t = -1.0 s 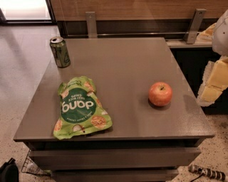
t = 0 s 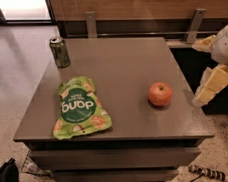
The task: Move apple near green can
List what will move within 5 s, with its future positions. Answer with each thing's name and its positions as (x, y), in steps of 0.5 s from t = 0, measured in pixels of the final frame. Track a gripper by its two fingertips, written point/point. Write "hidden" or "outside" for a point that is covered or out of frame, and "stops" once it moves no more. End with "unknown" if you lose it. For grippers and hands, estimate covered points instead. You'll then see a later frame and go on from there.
red apple: (160, 94) (160, 94) (160, 94) (160, 94) (160, 94) (160, 93) (159, 91) (158, 91) (156, 89) (145, 69) (124, 50)
robot gripper: (195, 104)/(192, 46) (188, 107)/(187, 53) (182, 111)/(183, 58) (174, 111)/(177, 62) (167, 111)/(170, 67) (160, 108)/(163, 72) (154, 100)/(156, 79) (152, 99)/(154, 78) (150, 97)/(151, 77) (138, 76)/(140, 57) (117, 56)/(120, 40)

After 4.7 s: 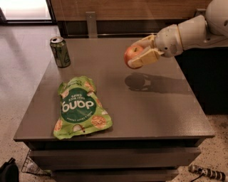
red apple: (136, 57) (118, 47) (103, 48) (96, 56) (91, 58) (87, 58) (91, 52) (92, 48) (91, 51) (89, 56) (90, 59)
robot gripper: (129, 64)/(131, 46) (111, 53)/(115, 37) (95, 53)/(100, 38) (88, 60)/(94, 46) (83, 64)/(89, 49) (80, 65)/(86, 50) (83, 59)/(89, 43) (84, 55)/(91, 39) (83, 57)/(90, 42) (82, 61)/(88, 47) (83, 64)/(89, 50)

